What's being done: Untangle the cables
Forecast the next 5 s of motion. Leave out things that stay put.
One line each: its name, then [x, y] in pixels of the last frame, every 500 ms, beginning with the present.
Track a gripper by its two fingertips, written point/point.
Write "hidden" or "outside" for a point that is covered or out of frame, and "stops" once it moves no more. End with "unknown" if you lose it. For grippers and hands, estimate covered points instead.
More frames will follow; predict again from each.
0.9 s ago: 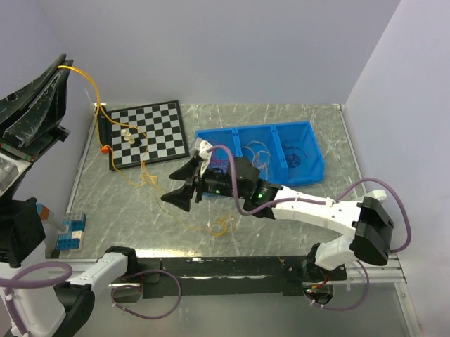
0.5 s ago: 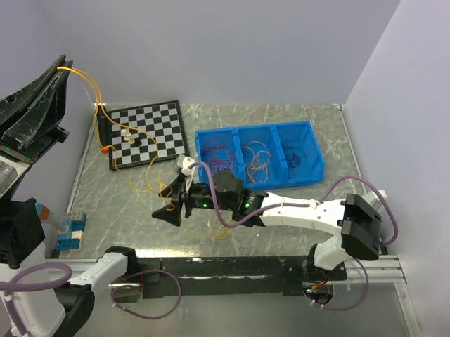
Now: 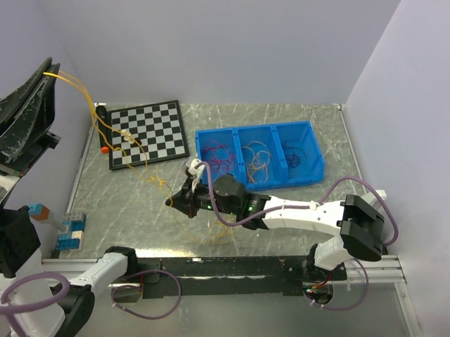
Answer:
yellow cable: [107, 130] [99, 140] [135, 112] [220, 86] [250, 120] [257, 148] [258, 155] stops
yellow cable: [201, 223] [216, 234] [223, 228] [237, 230] [251, 229] [252, 229] [249, 230] [243, 232] [236, 236] [234, 239] [230, 227]
robot's left gripper: [56, 58]/[56, 58] [32, 52]/[32, 52] [76, 48]/[76, 48] [216, 45]/[216, 45] [251, 76]/[251, 76] [266, 104]/[266, 104] [252, 136]/[252, 136] [242, 122]/[257, 138] [176, 100]/[196, 113] [154, 112]/[175, 122] [148, 124]/[168, 132]
robot's right gripper: [166, 201]/[166, 201] [188, 212]/[188, 212] [212, 193]/[212, 193] [246, 203]/[246, 203] [281, 200]/[281, 200] [284, 201]/[284, 201] [274, 203]/[274, 203] [250, 208]/[255, 207] [231, 225]/[242, 221] [230, 236]/[239, 230] [235, 217]/[235, 217]

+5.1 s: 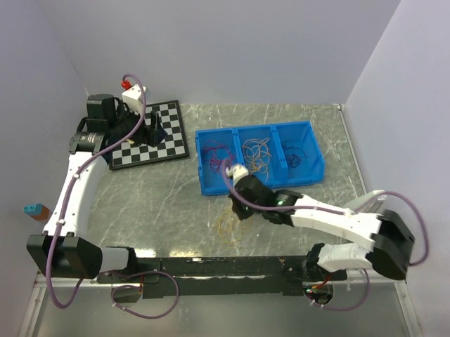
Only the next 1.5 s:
yellow cable: [229, 226] [241, 138] [254, 150] [256, 158]
robot's left gripper: [147, 126]/[167, 134] [147, 148]/[166, 154] [146, 155]/[166, 162] [143, 154]/[164, 161]
robot's right gripper: [234, 209]/[234, 209] [251, 122]/[251, 122] [256, 121]/[256, 121] [252, 139]/[272, 137]

